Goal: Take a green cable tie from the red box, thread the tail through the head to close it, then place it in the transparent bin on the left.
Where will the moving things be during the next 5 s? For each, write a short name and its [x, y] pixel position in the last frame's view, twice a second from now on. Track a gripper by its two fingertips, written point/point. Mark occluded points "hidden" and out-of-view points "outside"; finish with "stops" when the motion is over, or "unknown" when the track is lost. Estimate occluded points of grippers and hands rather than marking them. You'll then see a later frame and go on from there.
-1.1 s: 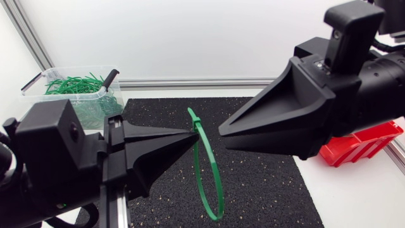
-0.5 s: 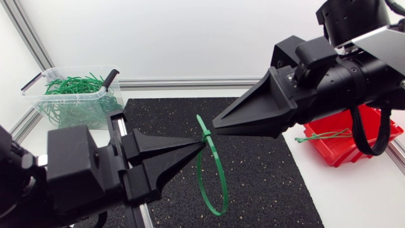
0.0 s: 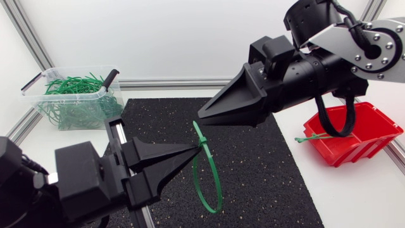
green cable tie: [208, 168] [203, 161] [202, 163] [209, 168] [171, 115] [119, 66] [79, 59] [83, 87] stops
robot's left gripper: [201, 149]/[202, 149] [197, 143]/[198, 143] [196, 144]/[196, 145] [204, 157]/[205, 157] [191, 139]/[191, 139] [101, 46]/[101, 46] [70, 54]/[70, 54] [54, 74]/[81, 73] [43, 86]/[79, 85] [43, 109]/[82, 108] [42, 127]/[81, 126]
robot's right gripper: [195, 115]/[199, 123] [187, 124]/[190, 129] [186, 131]/[187, 132] [186, 130]/[186, 130] [201, 113]/[203, 115] [221, 98]/[239, 101] [238, 101]/[259, 99] [272, 96]/[295, 93] [310, 104]/[340, 99] [322, 119]/[358, 115] [319, 131]/[356, 128]

